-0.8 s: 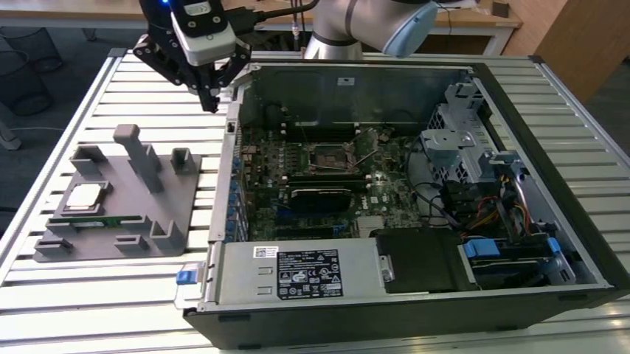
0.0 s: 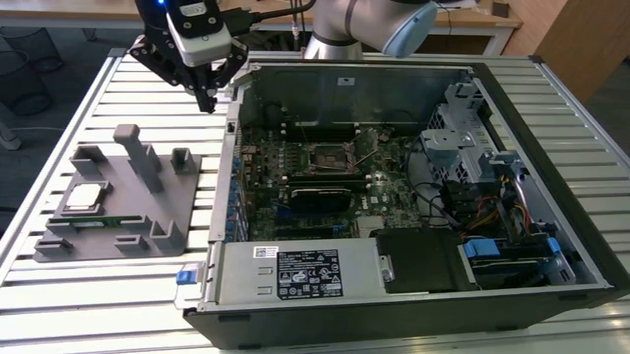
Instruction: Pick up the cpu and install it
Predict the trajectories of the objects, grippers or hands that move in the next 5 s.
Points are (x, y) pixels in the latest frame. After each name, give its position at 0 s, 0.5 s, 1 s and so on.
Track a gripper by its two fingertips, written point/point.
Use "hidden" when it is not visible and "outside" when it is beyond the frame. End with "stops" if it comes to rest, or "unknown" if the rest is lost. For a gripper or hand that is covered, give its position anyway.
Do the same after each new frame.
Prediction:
gripper: (212, 118)/(211, 118) (210, 119)/(210, 119) (208, 119)/(208, 119) (207, 119)/(206, 119) (205, 120)/(204, 120) (203, 120)/(203, 120) (201, 120)/(201, 120) (199, 121)/(199, 121) (196, 122)/(195, 122) stops

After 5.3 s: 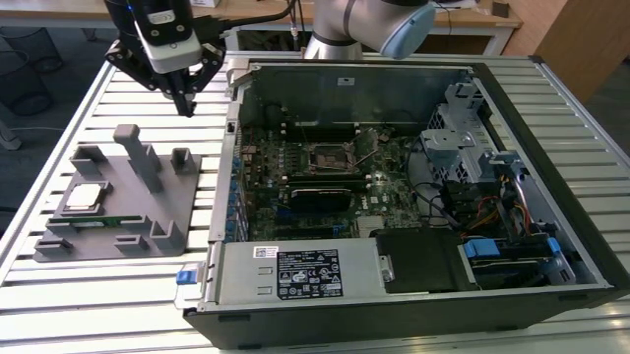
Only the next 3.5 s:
gripper: (192, 122)/(191, 122) (190, 123)/(189, 123) (188, 123)/(187, 123) (186, 123)/(186, 123) (185, 124)/(184, 124) (183, 124)/(183, 124) (180, 124)/(179, 124) (173, 125)/(173, 125)

